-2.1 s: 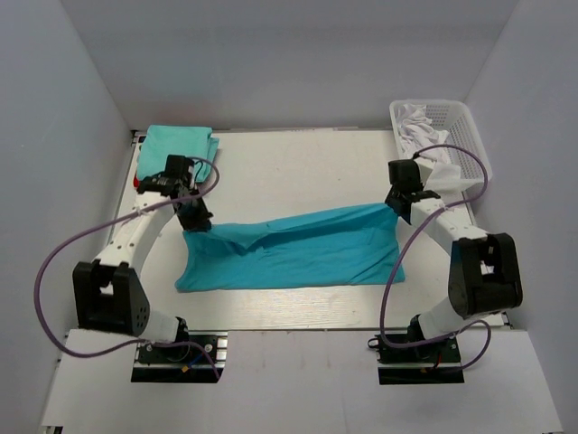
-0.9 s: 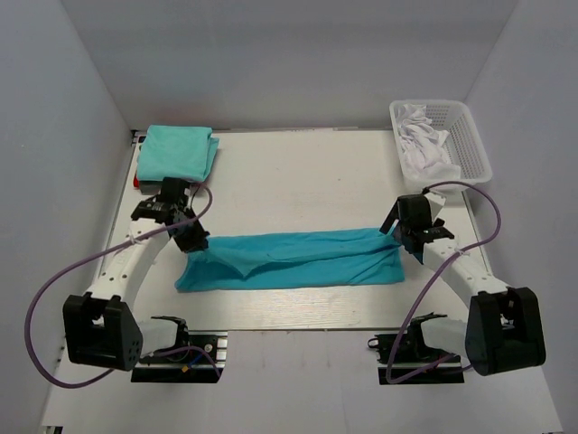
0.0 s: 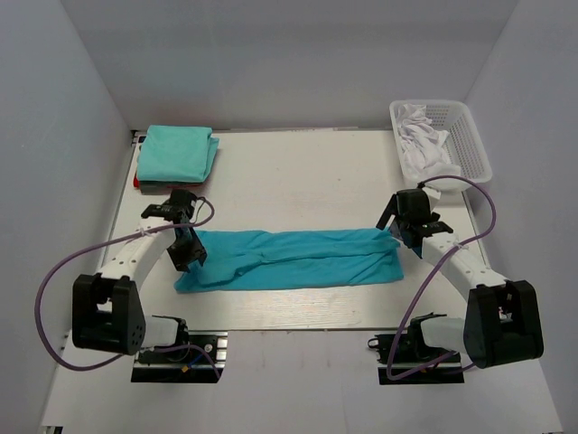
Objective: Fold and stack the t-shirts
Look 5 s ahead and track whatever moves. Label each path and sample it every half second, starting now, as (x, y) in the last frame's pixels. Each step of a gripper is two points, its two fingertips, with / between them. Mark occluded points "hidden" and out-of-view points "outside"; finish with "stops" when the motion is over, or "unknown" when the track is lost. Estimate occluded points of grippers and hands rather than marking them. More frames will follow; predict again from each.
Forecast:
teal blue t-shirt: (290, 259) (290, 259) (289, 259) (290, 250) (300, 237) (309, 227) stops
robot's left gripper: (189, 270)/(200, 264) (193, 250)/(219, 233) (212, 253)/(235, 237) (212, 235)/(236, 221) (283, 164)/(302, 154) (310, 152)/(323, 139) (305, 140)/(323, 131) (268, 188)/(291, 185) (265, 298)/(289, 298) (272, 319)/(293, 325) (290, 311)/(290, 311)
robot's right gripper: (386, 223)/(411, 235) (370, 215)/(396, 223) (355, 235)/(379, 244) (357, 244)/(381, 252) (310, 310)/(330, 298) (297, 326)/(309, 305) (283, 304)/(298, 283) (318, 291)/(343, 284) (328, 304)/(355, 306) (326, 303)/(351, 308) (333, 307)/(344, 310)

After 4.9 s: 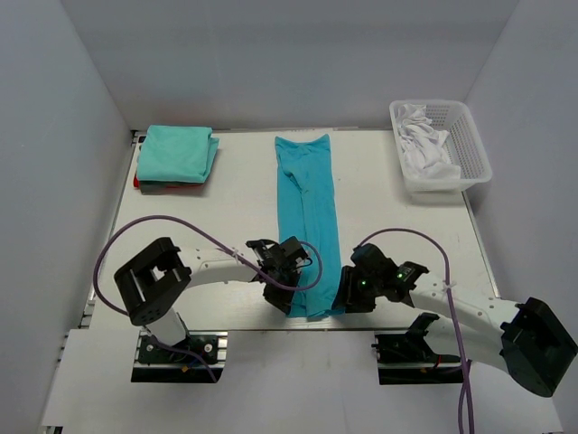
teal blue t-shirt: (309, 227) (308, 222) (307, 208) (307, 196) (307, 191) stops
robot's left gripper: (288, 311)/(289, 312) (295, 306)/(295, 306) (298, 257)/(298, 257) (289, 203)/(289, 203) (282, 194)/(282, 194) (285, 195)/(285, 195) (266, 184)/(291, 178) (248, 229)/(274, 224) (273, 239)/(296, 238) (280, 240)/(289, 240) (286, 241)/(286, 241)
robot's right gripper: (332, 307)/(345, 310) (338, 303)/(338, 303) (339, 253)/(339, 253) (337, 202)/(337, 202) (331, 188)/(331, 188) (329, 186)/(329, 186) (316, 173)/(340, 176) (317, 220)/(340, 222) (326, 233)/(349, 237) (325, 232)/(344, 237) (335, 237)/(335, 237)

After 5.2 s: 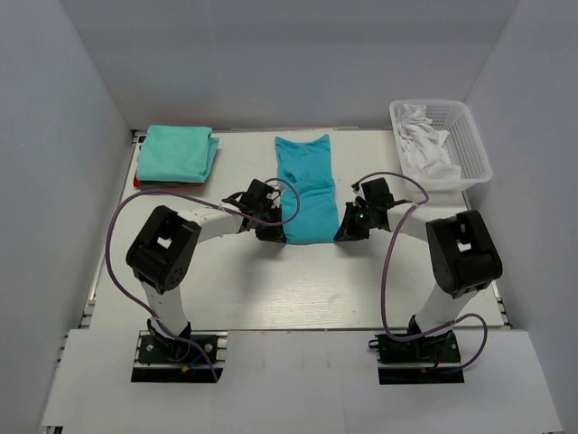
teal blue t-shirt: (307, 191) (307, 218) (310, 226) (311, 225) (313, 225) (313, 224) (313, 222) (313, 221) (309, 217) (304, 212) (304, 212)
robot's left gripper: (285, 241)/(285, 241) (283, 253)/(283, 253) (285, 235)/(285, 235) (283, 219)/(283, 219) (291, 251)/(291, 251) (296, 251)/(296, 251) (286, 232)/(286, 232) (280, 214)/(280, 214) (275, 203)/(275, 203) (257, 178)/(281, 170) (264, 188)/(288, 181)
robot's right gripper: (336, 238)/(336, 238) (348, 251)/(348, 251) (345, 223)/(345, 223) (345, 198)/(345, 198) (354, 221)/(354, 221) (351, 218)/(351, 218) (346, 207)/(346, 207) (337, 188)/(337, 188) (329, 182)/(329, 182) (314, 156)/(332, 163) (313, 169)/(328, 176)

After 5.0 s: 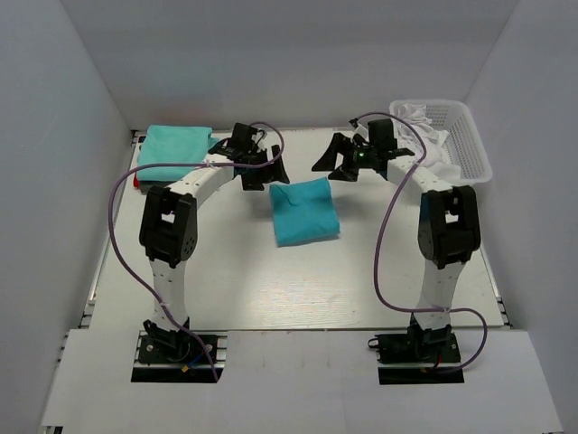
teal blue t-shirt: (304, 212) (304, 212) (304, 212) (306, 208) (304, 204) (306, 203) stops
robot's left gripper: (264, 188)/(288, 181) (269, 193)/(283, 189) (276, 195)/(279, 194) (280, 186)/(280, 186) (284, 181)/(284, 181) (271, 182)/(292, 178) (246, 175)/(272, 170) (224, 221)/(251, 213) (226, 221)/(253, 213) (228, 222)/(255, 214) (247, 192)/(272, 184)
robot's right gripper: (313, 169)/(328, 176) (314, 169)/(331, 177) (319, 178)/(321, 178) (325, 169)/(325, 169) (330, 172)/(330, 172) (324, 167)/(337, 172) (319, 152)/(337, 155) (290, 205)/(304, 210) (289, 181)/(304, 183) (292, 217)/(304, 222) (294, 205)/(306, 208)

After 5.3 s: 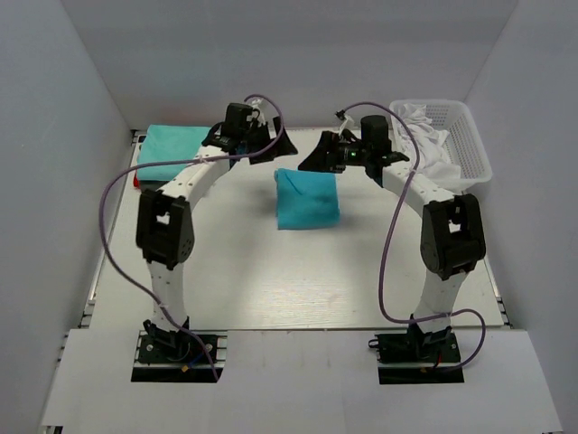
teal blue t-shirt: (308, 200) (308, 199) (308, 199) (308, 198) (308, 198) (309, 198) (301, 192) (263, 175) (226, 154) (208, 140) (196, 135)
robot's left gripper: (275, 159)/(296, 153) (288, 183)/(306, 175) (278, 167)/(297, 161) (263, 175)/(288, 168) (271, 205)/(291, 201) (280, 202)/(289, 201) (286, 196)/(286, 196) (252, 152)/(252, 152) (218, 135)/(218, 135) (194, 121)/(194, 121) (185, 119)/(185, 119)
robot's right gripper: (298, 167)/(311, 169) (307, 174)/(318, 182) (312, 170)/(325, 177) (346, 165)/(367, 170) (357, 189)/(381, 195) (360, 200)/(385, 207) (362, 204)/(387, 211) (364, 205)/(389, 211) (365, 202)/(391, 209) stops

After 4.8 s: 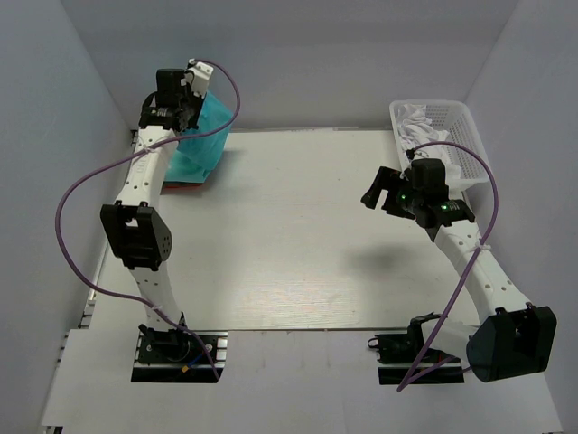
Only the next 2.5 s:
teal blue t-shirt: (201, 131) (190, 140) (182, 147) (176, 151) stops
robot's left gripper: (190, 115)/(190, 115) (167, 124)/(167, 124) (159, 136)/(159, 136) (136, 142)/(150, 143) (123, 137)/(152, 133) (200, 151)/(229, 146)

